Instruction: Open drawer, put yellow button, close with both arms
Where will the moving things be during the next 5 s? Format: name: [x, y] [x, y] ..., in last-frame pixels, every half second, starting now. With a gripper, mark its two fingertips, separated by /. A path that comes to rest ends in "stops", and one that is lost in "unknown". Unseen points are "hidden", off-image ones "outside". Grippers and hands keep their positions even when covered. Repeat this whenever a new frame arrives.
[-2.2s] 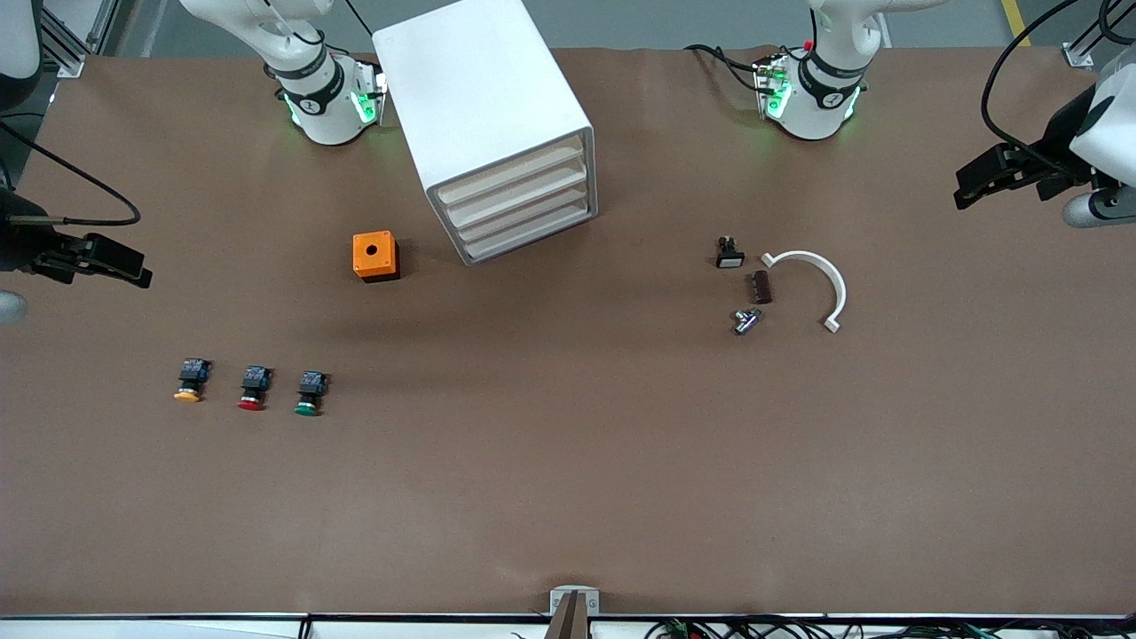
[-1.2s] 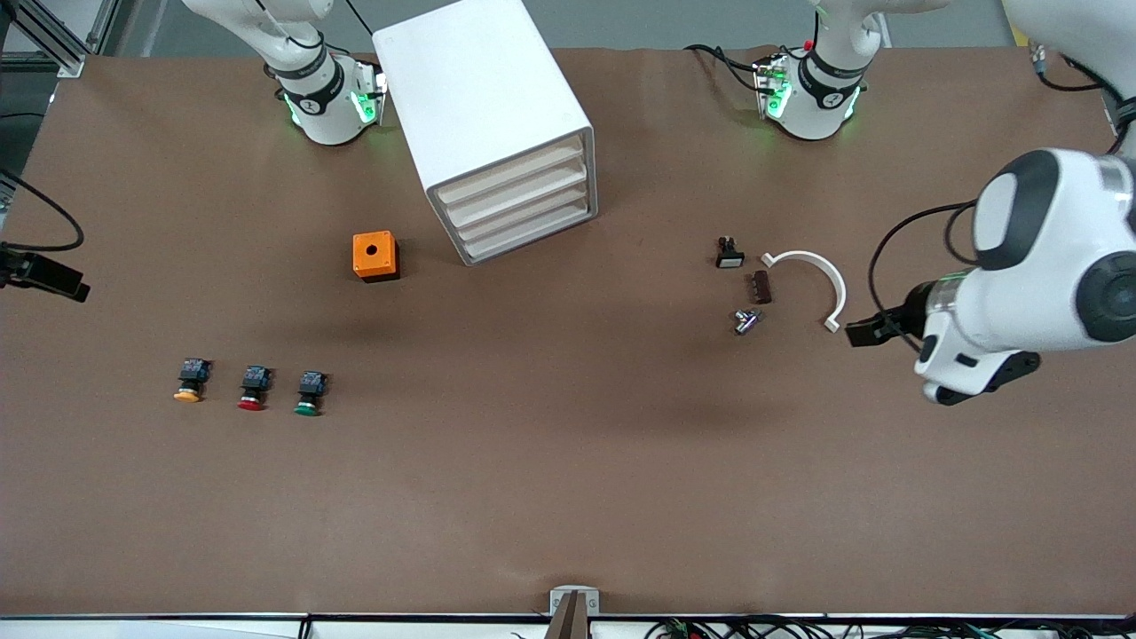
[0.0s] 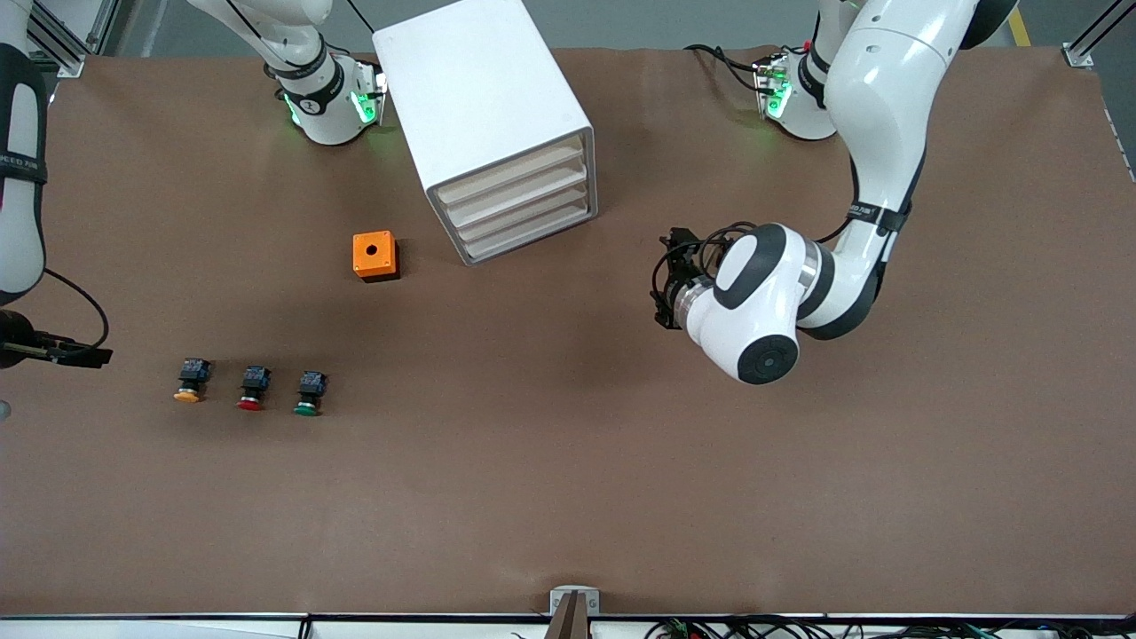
white drawer: [485, 110] [485, 110] [485, 110] [485, 110] [485, 110] [485, 110] [485, 110] [493, 128] [510, 162] [523, 191] [533, 215]
robot's left gripper: [655, 287]/[663, 238] [597, 252]/[597, 205] [571, 233]/[564, 191] [550, 217]/[539, 176] [528, 202]/[515, 161] [526, 197]/[512, 158] [520, 187]/[512, 164] [517, 180]/[514, 175] [540, 214]/[537, 208] [557, 249]/[555, 243] [566, 275]/[562, 266]
robot's right gripper: [45, 339]/[104, 355] [52, 347]/[111, 363] [53, 347]/[112, 363] [68, 355]/[125, 362] [107, 364]/[160, 365] [140, 364]/[188, 364] [152, 368]/[198, 369] [165, 371]/[209, 374] [172, 370]/[215, 373] [176, 370]/[217, 372] [188, 373]/[206, 374]

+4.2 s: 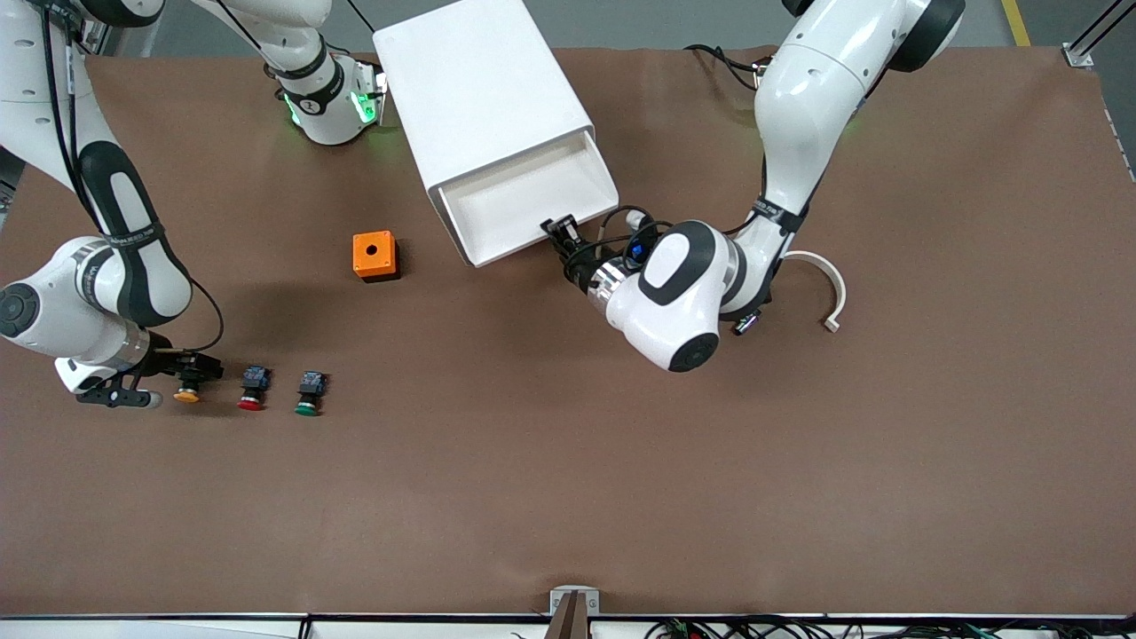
yellow push button: [190, 380] [190, 381] [184, 385] [169, 388] [195, 366] [326, 312] [456, 258] [522, 236] [529, 242] [536, 249] [540, 251]
white drawer: [518, 179] [528, 203] [534, 217] stops
robot's left gripper: [546, 229]/[544, 223] [564, 260]/[561, 254] [579, 296]/[569, 271] [639, 356]/[631, 308] [699, 381]/[702, 323] [755, 391]/[775, 336] [809, 389]/[851, 348] [812, 384]/[861, 350] [806, 378]/[856, 345] [795, 373]/[846, 342] [794, 374]/[845, 342]
robot's right gripper: [174, 370]/[216, 373] [181, 371]/[214, 373] [185, 374]/[204, 375] [154, 383]/[175, 383] [187, 342]/[211, 348] [334, 256]/[355, 270] [472, 212]/[489, 230] [552, 229]/[566, 247] [550, 233]/[563, 251] [545, 233]/[558, 252] [525, 204]/[555, 249]

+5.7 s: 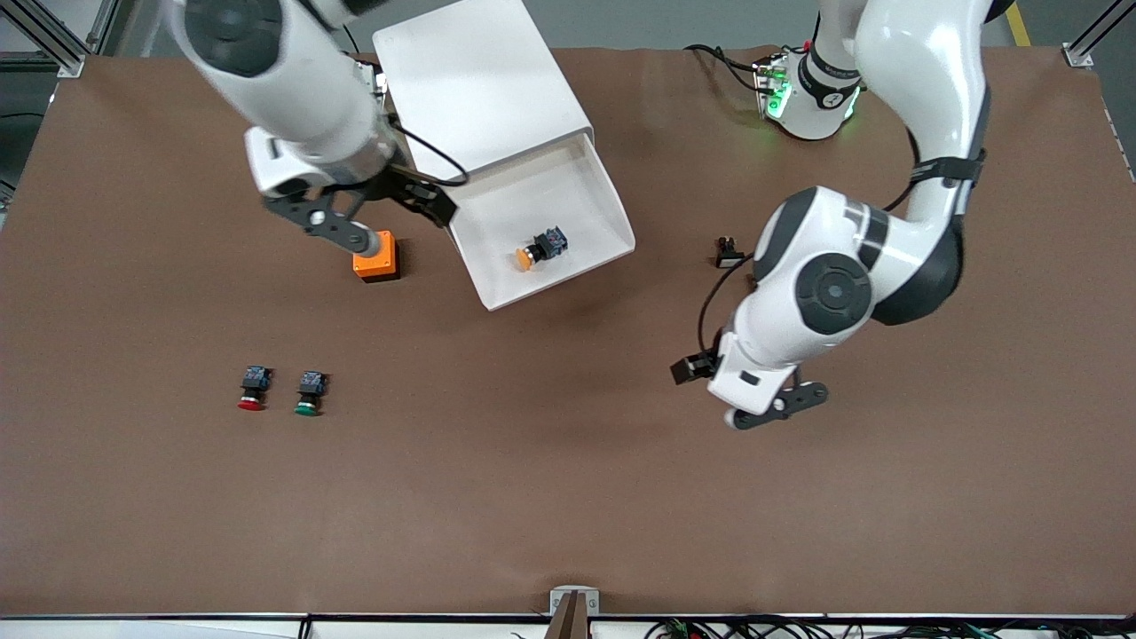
white drawer: [534, 217] [534, 217] [527, 202] [504, 154] [489, 121] [485, 111] stops
robot's left gripper: [686, 374]/[739, 355] [592, 324]/[646, 318] [544, 282]/[597, 280] [513, 243]/[563, 243] [502, 216]/[552, 218] [496, 203]/[545, 206] [520, 237]/[571, 234] [667, 325]/[725, 308] [771, 340]/[833, 321] [873, 312]/[942, 297] [947, 262]/[1021, 249]
robot's right gripper: [384, 191]/[442, 218] [210, 231]/[271, 232] [130, 252]/[193, 247] [76, 240]/[146, 235] [49, 220]/[124, 215] [38, 219]/[115, 215] stops

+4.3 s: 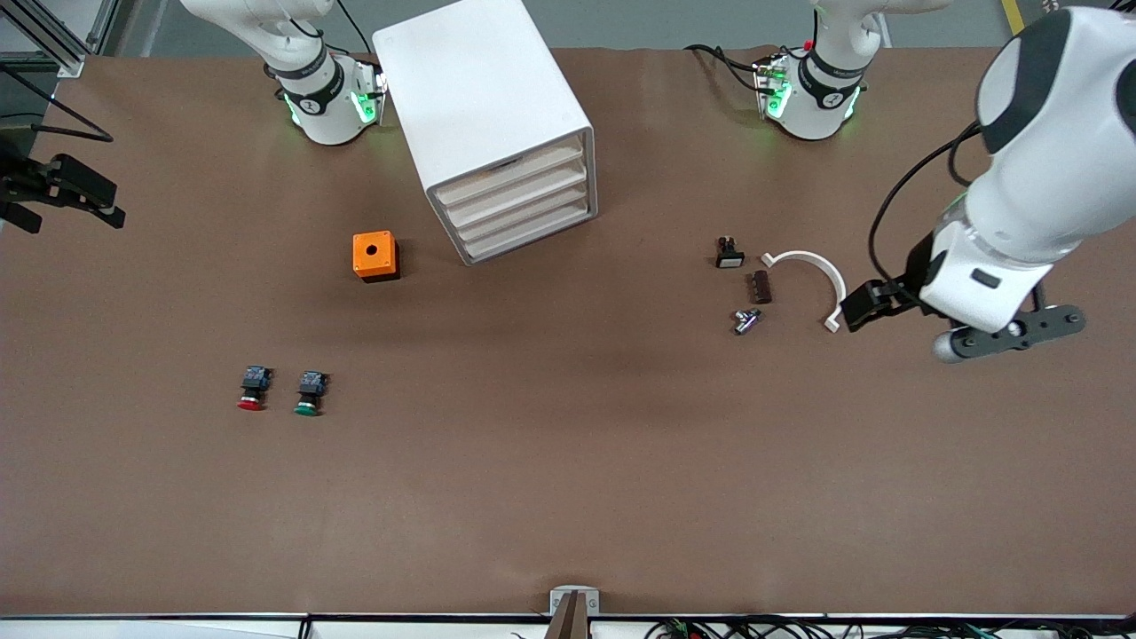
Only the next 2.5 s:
robot's left gripper: [850, 325]/[918, 309] [915, 291]/[987, 276] [972, 214]/[1046, 200] [985, 210]/[1059, 199] [965, 210]/[1039, 201] [963, 210]/[1036, 199]

